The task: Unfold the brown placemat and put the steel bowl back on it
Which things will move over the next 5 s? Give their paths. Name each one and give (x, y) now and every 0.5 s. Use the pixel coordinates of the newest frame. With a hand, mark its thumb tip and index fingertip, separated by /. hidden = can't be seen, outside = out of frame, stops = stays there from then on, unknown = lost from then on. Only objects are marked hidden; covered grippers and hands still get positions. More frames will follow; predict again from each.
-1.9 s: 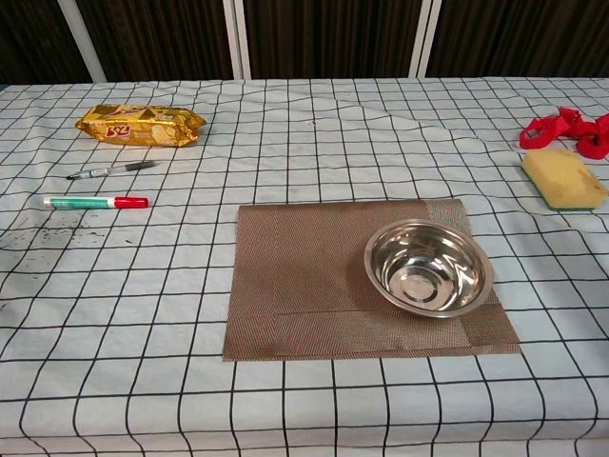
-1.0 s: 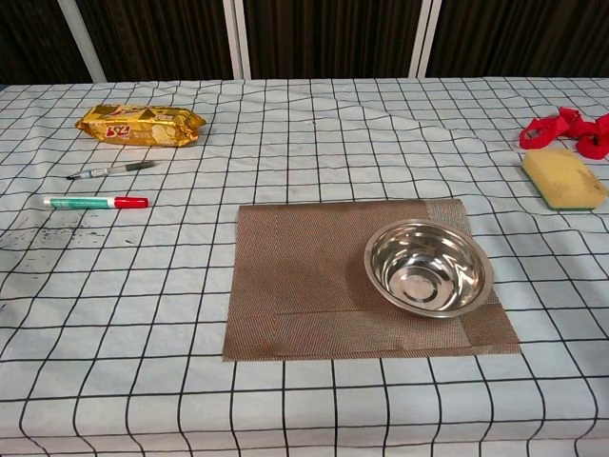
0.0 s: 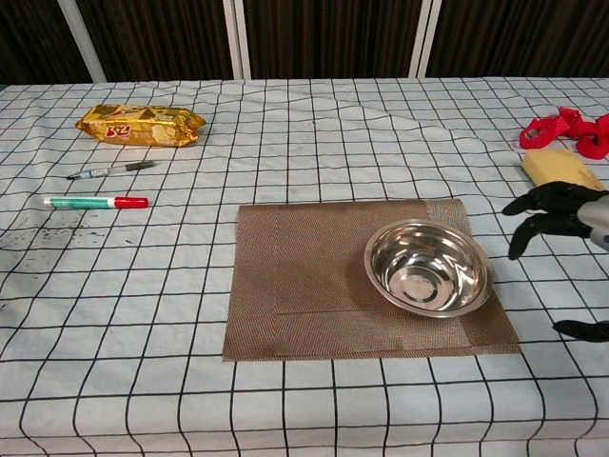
steel bowl: (428, 268) (428, 268) (442, 271) (483, 225) (607, 196) (607, 239) (607, 247) stops
right robot hand: (556, 327)/(513, 257) (473, 339)/(438, 281) (451, 325)/(449, 312) (507, 261)/(505, 249) outside outside (595, 298)/(575, 203) (530, 329)/(469, 233) (493, 335)/(436, 248) (489, 346)/(434, 263) (486, 349)/(435, 270)

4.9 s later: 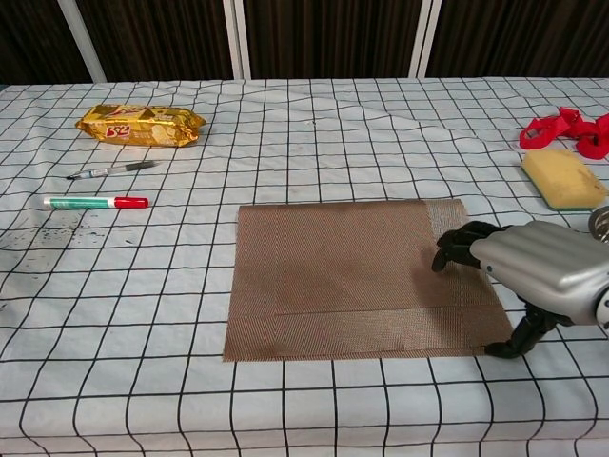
brown placemat: (361, 280) (360, 279) (349, 273) (345, 269) (345, 269) (347, 273) (347, 281) (344, 284) (346, 251) (352, 241) (352, 244)
right robot hand: (487, 349)/(436, 269) (482, 348)/(434, 272) (467, 318)/(428, 274) (466, 312)/(435, 275) (465, 296)/(437, 276) (461, 297)/(444, 285) (448, 293)/(438, 283) (430, 250)/(422, 232) (425, 152)/(430, 131) (438, 128)/(445, 108) (435, 139)/(454, 97)

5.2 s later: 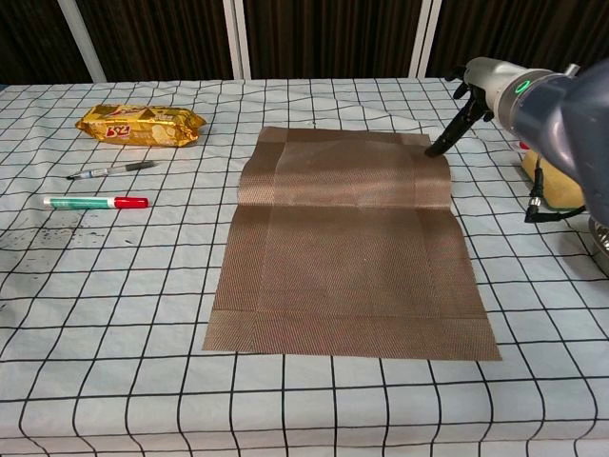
brown placemat: (350, 249) (350, 249) (350, 249) (350, 249) (350, 249) (350, 249) (350, 249) (350, 249) (350, 249) (361, 239) (361, 239)
left robot hand: outside outside outside (0, 238)/(89, 149) (101, 309)/(194, 236) (166, 347)/(258, 282) (187, 351)/(277, 288) (197, 350)/(283, 287) (207, 350)/(288, 287) (239, 326)/(275, 303) (236, 311)/(253, 307)
right robot hand: (429, 152)/(456, 96) (508, 209)/(492, 124) outside outside outside outside outside outside outside outside outside

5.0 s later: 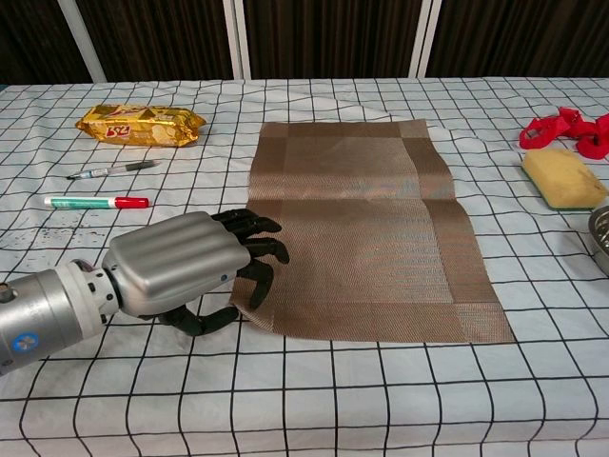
brown placemat: (361, 239) (356, 242) (352, 256) (339, 285) (282, 313) (210, 296) (209, 265) (212, 241) (217, 230) stops
green marker with red cap: (97, 203) (97, 203) (97, 203) (97, 203) (97, 203) (98, 201) (104, 190) (109, 183) stops
left robot hand: (236, 311)/(253, 307) (235, 305)/(245, 307) (230, 315)/(241, 318) (202, 343)/(213, 349) (100, 332)/(109, 341) (26, 235)/(37, 241) (94, 174)/(102, 178) (138, 130)/(144, 133) (114, 135)/(141, 85) outside outside

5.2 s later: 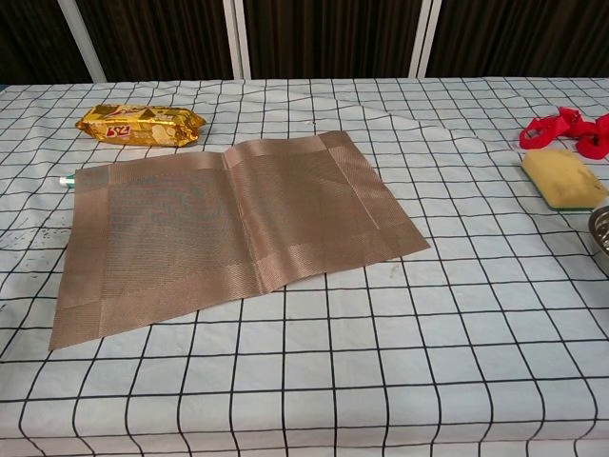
brown placemat: (218, 232) (218, 232) (218, 232) (218, 232) (218, 232) (218, 232) (218, 232) (218, 232) (218, 232) (225, 239) (255, 256)
right robot hand: outside (563, 201)/(498, 91) (479, 224)/(418, 130) (439, 238)/(384, 151) (420, 255)/(366, 173) (418, 260)/(366, 181) (413, 260)/(364, 187) (396, 249)/(361, 199) (395, 237)/(387, 225) (398, 243)/(396, 235) (438, 265)/(435, 257)

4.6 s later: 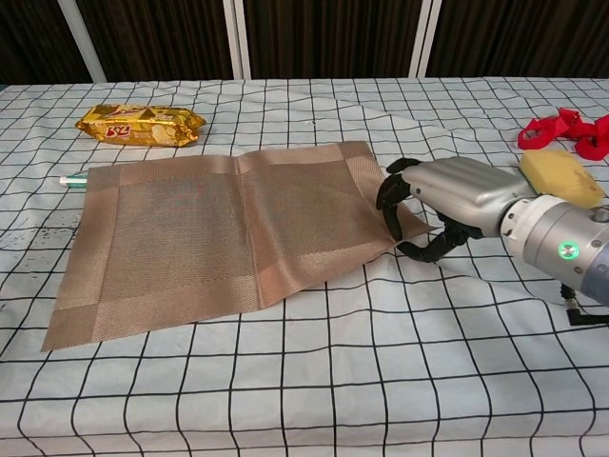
steel bowl: (607, 247) (607, 247) (607, 247) (607, 247) (607, 247) (607, 247) (607, 247) (607, 247) (607, 244) (607, 229) (568, 194)
brown placemat: (227, 241) (265, 261) (268, 268) (270, 269) (281, 273) (285, 276) stops
right robot hand: (400, 246)/(398, 238) (452, 272)/(449, 264) (442, 314)/(440, 305) (443, 320)/(441, 310) (461, 323)/(458, 312) (493, 346)/(451, 257) (582, 304)/(558, 234) outside outside outside (565, 246)/(571, 233)

